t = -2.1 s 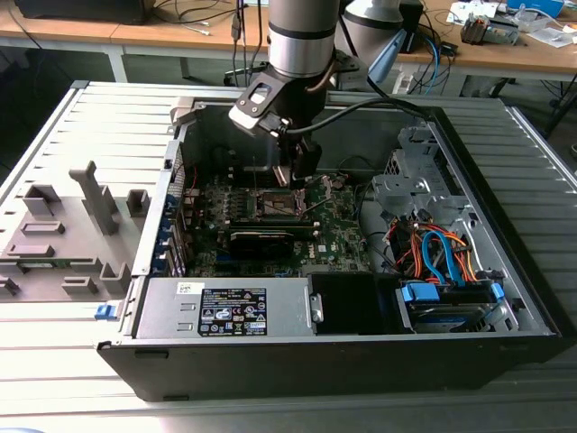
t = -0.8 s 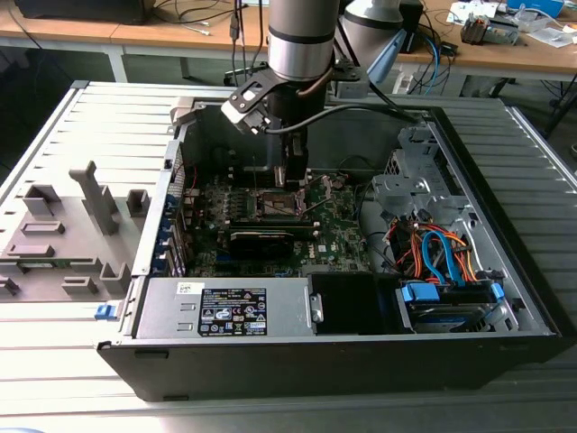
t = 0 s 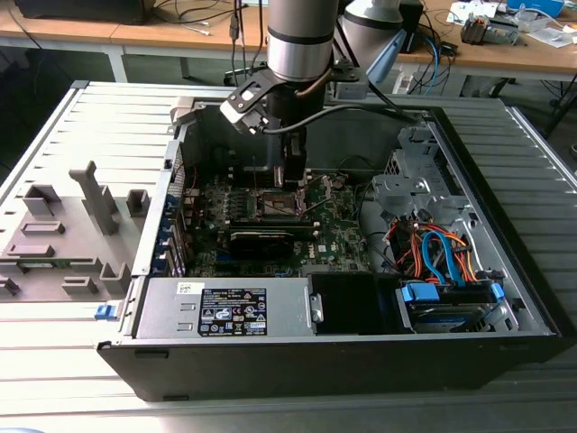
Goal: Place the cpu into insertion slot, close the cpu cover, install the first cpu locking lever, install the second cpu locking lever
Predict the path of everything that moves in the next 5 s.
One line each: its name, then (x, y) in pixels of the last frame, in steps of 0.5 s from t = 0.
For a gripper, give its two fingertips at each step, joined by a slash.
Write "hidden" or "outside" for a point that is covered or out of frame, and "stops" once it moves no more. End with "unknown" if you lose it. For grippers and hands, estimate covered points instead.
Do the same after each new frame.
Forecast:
CPU chip: (288, 185) (287, 186) (286, 188) (286, 189) (286, 190) (286, 190) (286, 191) (286, 192) (286, 193) stops
gripper: (289, 189)/(288, 170) (288, 190)/(287, 171) (287, 192)/(286, 173) (287, 193)/(286, 174) (287, 194)/(286, 175) (287, 194)/(286, 176) (287, 195)/(286, 176) (286, 195)/(285, 176) (286, 195)/(285, 177) (287, 197)/(285, 179) (283, 201)/(281, 183)

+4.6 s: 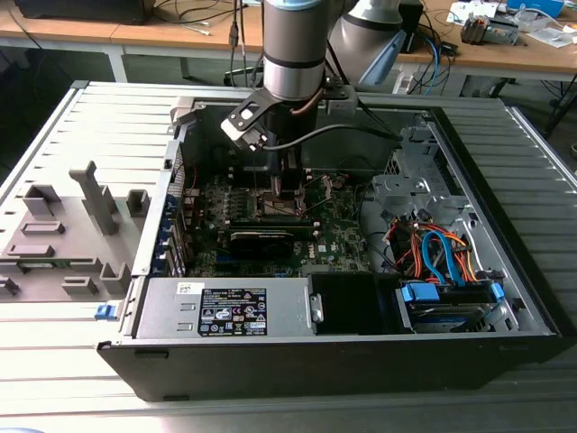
gripper: (286, 198)/(284, 179) (282, 202)/(281, 184) (282, 205)/(280, 187) (281, 208)/(279, 190) (279, 210)/(278, 193) stops

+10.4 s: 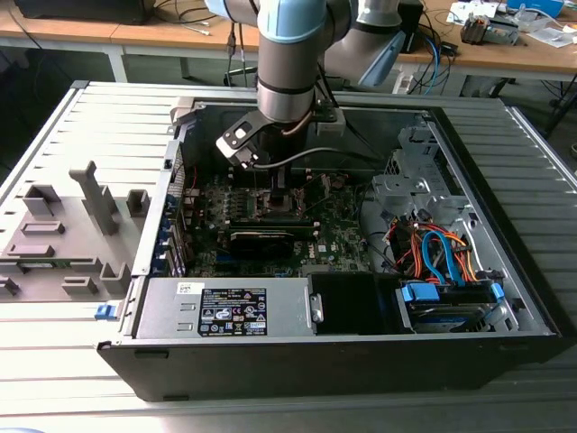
gripper: (277, 202)/(277, 202) (277, 205)/(277, 205) (277, 197)/(277, 197) (278, 187)/(278, 187) (279, 175)/(279, 175) (279, 169)/(279, 169) (279, 168)/(279, 168) (284, 170)/(284, 169) (308, 173)/(308, 172) (329, 173)/(329, 173) (345, 176)/(344, 176)

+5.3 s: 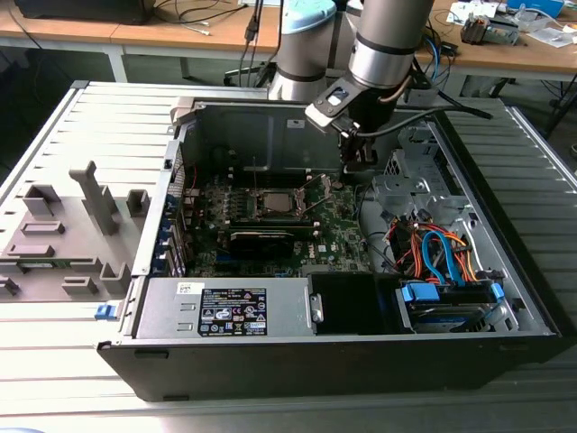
metal CPU socket cover: (315, 193) (313, 192) (308, 191) (296, 192) (284, 195) (280, 199) stops
gripper: (344, 180)/(344, 180) (343, 181)/(342, 181) (328, 182)/(328, 182) (318, 182)/(318, 182) (301, 184)/(301, 183) (285, 188)/(285, 187) (271, 193)/(271, 192) (271, 199)/(271, 198) (271, 201)/(271, 201) (276, 199)/(276, 199) (279, 186)/(279, 186)

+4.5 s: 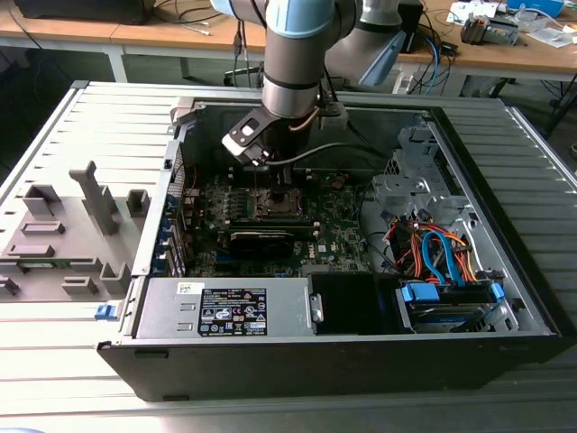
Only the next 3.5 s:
gripper: (276, 199)/(276, 199) (279, 186)/(279, 186) (279, 179)/(279, 179) stops

